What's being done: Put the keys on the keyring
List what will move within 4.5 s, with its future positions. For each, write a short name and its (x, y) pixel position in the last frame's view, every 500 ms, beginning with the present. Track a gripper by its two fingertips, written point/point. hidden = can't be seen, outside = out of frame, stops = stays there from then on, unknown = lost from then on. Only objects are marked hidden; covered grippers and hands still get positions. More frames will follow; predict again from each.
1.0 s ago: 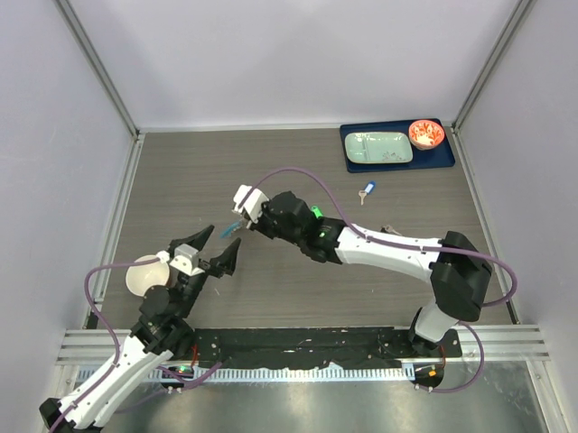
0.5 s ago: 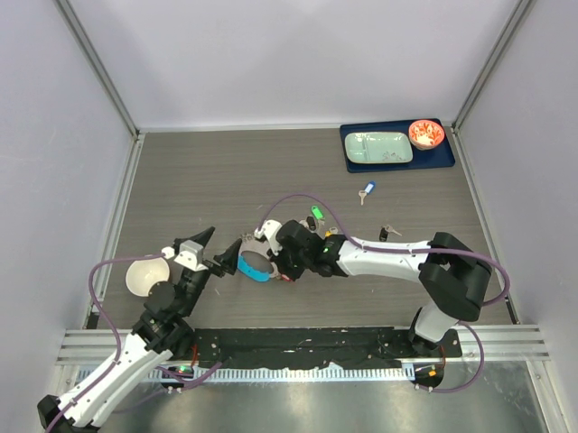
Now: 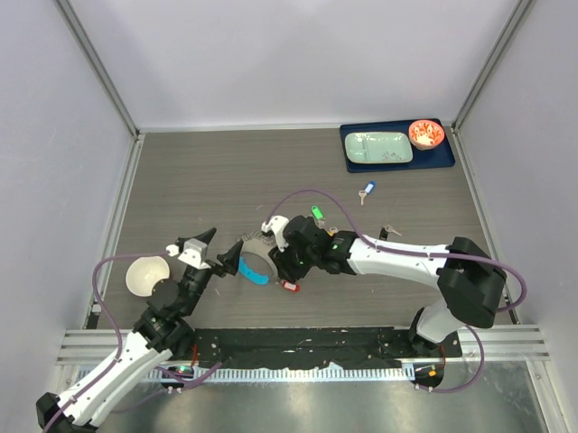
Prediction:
large keyring with blue handle: (258, 259) (260, 260) (262, 260) (268, 262) (269, 262) (245, 252) (233, 246) stops
key with red tag: (288, 285) (285, 286) (280, 288) (280, 288) (280, 288) (252, 282) (234, 280) stops
robot's left gripper: (216, 229)/(241, 239) (217, 229)/(242, 240) (218, 229)/(247, 235) (254, 254)/(281, 253) (251, 267)/(266, 264) (221, 250)/(228, 248) (196, 210)/(225, 198) (144, 202)/(179, 187) (129, 229)/(165, 216) (117, 231)/(153, 216)
robot's right gripper: (281, 276)/(288, 267) (285, 291)/(292, 283) (283, 261)/(295, 252) (333, 229)/(364, 224) (339, 231)/(370, 226) (338, 233)/(368, 228) (348, 230)/(380, 227) (394, 208)/(430, 214) (427, 211)/(466, 221) (432, 212)/(471, 222)

